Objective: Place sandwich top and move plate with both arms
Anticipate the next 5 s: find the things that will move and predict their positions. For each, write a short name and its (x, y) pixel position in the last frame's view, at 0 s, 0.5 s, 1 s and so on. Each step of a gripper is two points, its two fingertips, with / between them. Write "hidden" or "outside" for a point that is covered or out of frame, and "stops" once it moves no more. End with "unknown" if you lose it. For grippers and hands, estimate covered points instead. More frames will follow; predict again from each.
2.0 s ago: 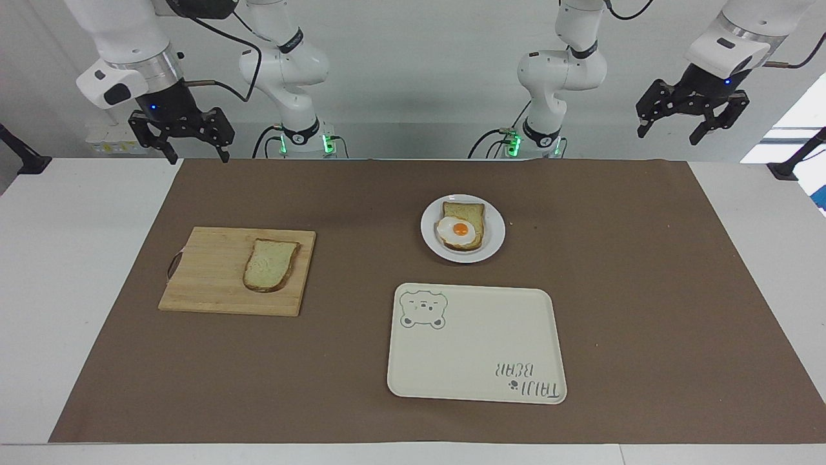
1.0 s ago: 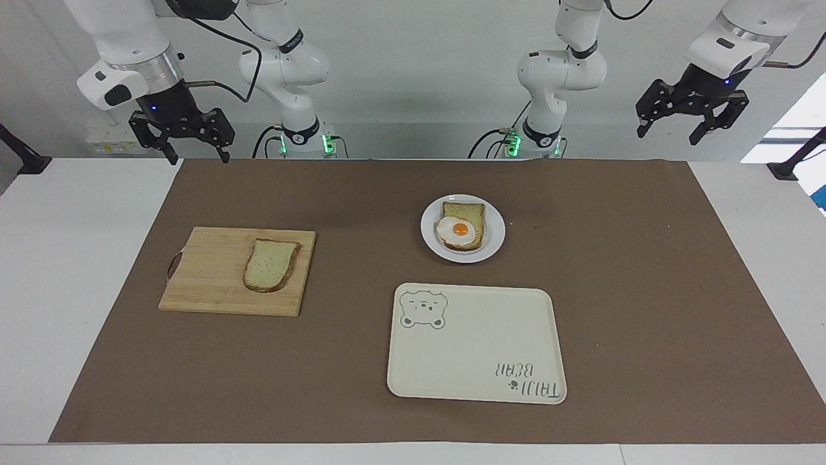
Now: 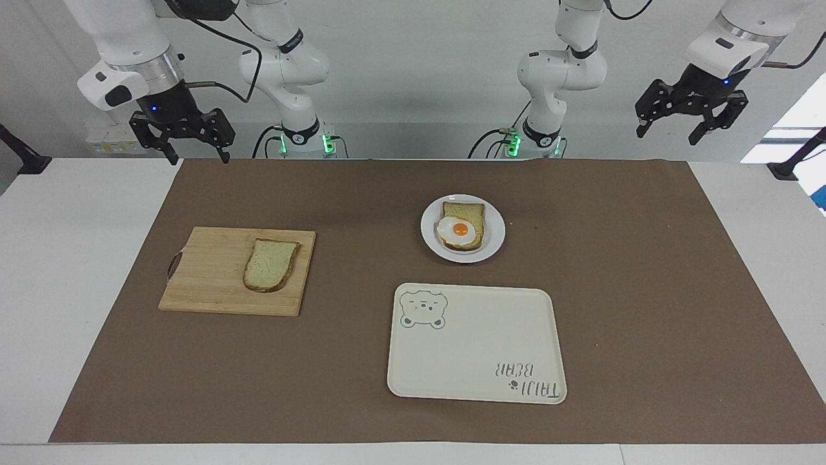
robot's right gripper: (177, 161)/(224, 160) (177, 161)/(224, 160) (177, 161)/(224, 160) (177, 161)/(224, 160) (174, 170)/(221, 169) (189, 207)/(231, 206) (205, 243)/(243, 240) (218, 271)/(254, 266) (233, 275)/(266, 271) (242, 277)/(263, 274) (248, 277)/(256, 276)

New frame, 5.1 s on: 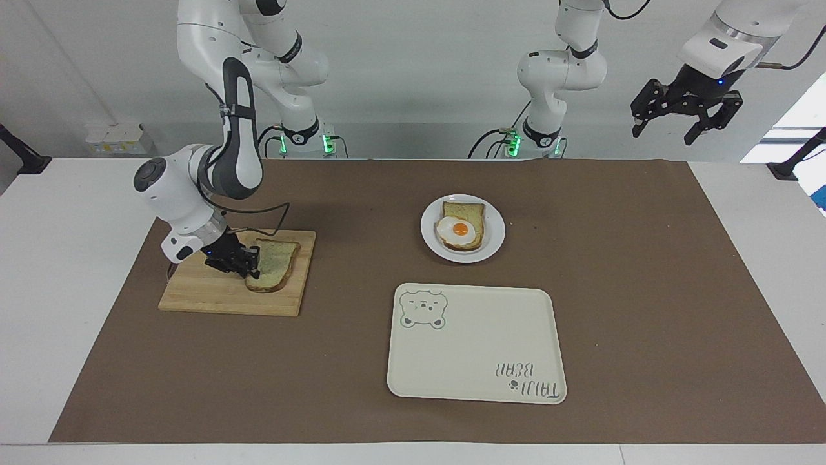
plain bread slice: (272, 265) (275, 262) (280, 231) (315, 214) (376, 212) (426, 215) (447, 217) (456, 221) (471, 222) stops
robot's right gripper: (248, 277)/(256, 276) (251, 273)/(255, 272) (256, 242)/(259, 241) (292, 225)/(296, 224) (358, 223)/(361, 222) (408, 225)/(412, 225) (435, 230)/(439, 230) (454, 232)/(457, 231) (453, 234)/(456, 233) (449, 235)/(453, 234) (434, 241)/(460, 232)

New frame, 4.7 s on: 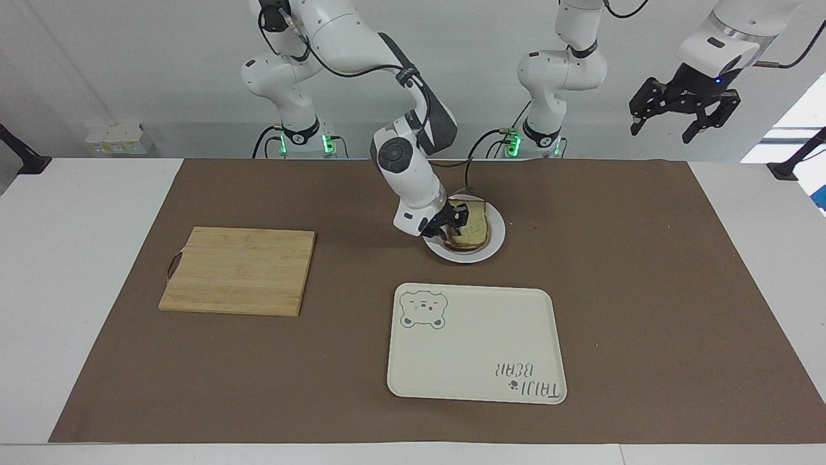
robot's left gripper: (637, 132)/(685, 139) (629, 131)/(676, 140) (606, 124)/(649, 136) (596, 128)/(638, 141) (570, 150)/(607, 163) (532, 185)/(563, 197) (494, 215)/(520, 225) (493, 224)/(512, 235) (492, 224)/(508, 232) (495, 226)/(501, 229) (495, 224)/(498, 226)
robot's right gripper: (445, 238)/(456, 234) (415, 243)/(449, 230) (361, 234)/(399, 223) (312, 206)/(351, 200) (251, 199)/(291, 198) (218, 185)/(262, 186) (204, 157)/(252, 156) (204, 143)/(252, 142) (204, 142)/(252, 139) (186, 142)/(235, 140) (186, 143)/(235, 141)

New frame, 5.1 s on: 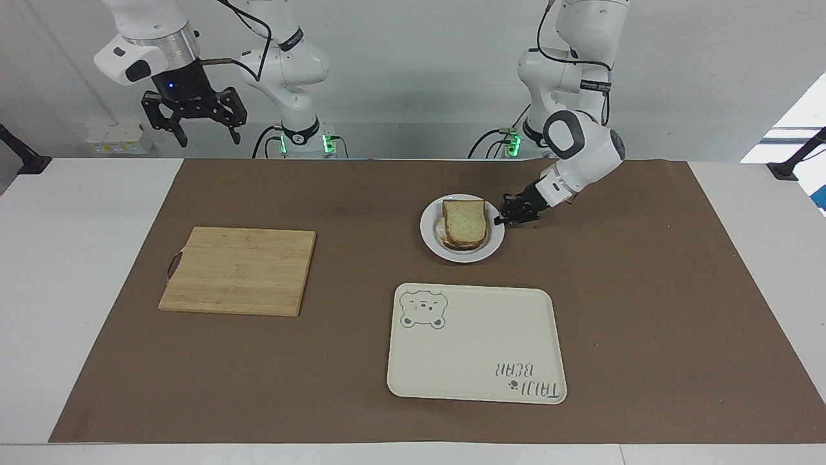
plain bread slice: (465, 221) (462, 220) (466, 218) (471, 213) (483, 225) (497, 246) (496, 275) (487, 298) (486, 311) (485, 323) (484, 329)
white round plate: (462, 229) (459, 227) (464, 224) (469, 219) (482, 232) (496, 253) (494, 281) (483, 305) (482, 318) (481, 330) (480, 335)
bread slice with fried egg: (462, 226) (459, 224) (463, 221) (469, 217) (481, 228) (495, 250) (493, 278) (483, 302) (482, 314) (481, 326) (480, 331)
robot's left gripper: (495, 224)/(497, 225) (493, 223)/(496, 224) (497, 216)/(498, 217) (504, 212)/(505, 213) (517, 220)/(518, 221) (542, 248)/(543, 249) (536, 272)/(536, 273) (517, 292)/(517, 293) (524, 309)/(525, 310) (522, 319)/(522, 320) (520, 323)/(520, 323)

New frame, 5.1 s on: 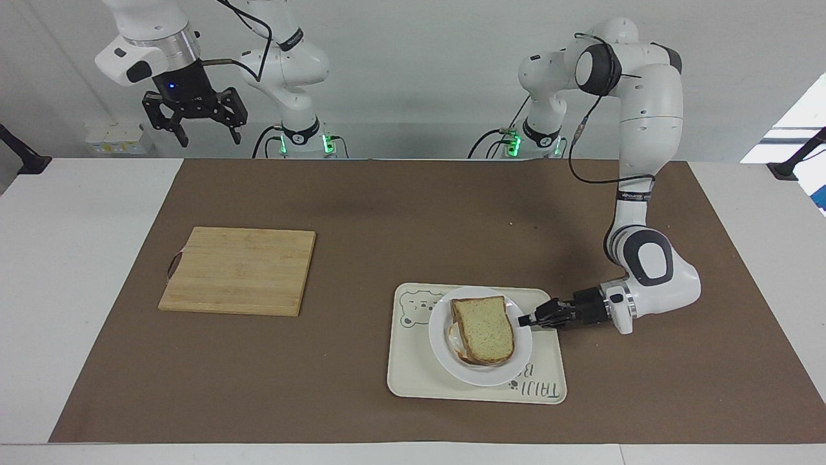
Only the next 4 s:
robot's left gripper: (520, 323)/(521, 324) (520, 328)/(521, 329) (519, 327)/(522, 330) (522, 320)/(531, 332) (547, 295)/(581, 308) (592, 248)/(640, 260) (613, 162)/(664, 174) (628, 122)/(679, 132) (636, 124)/(686, 132)

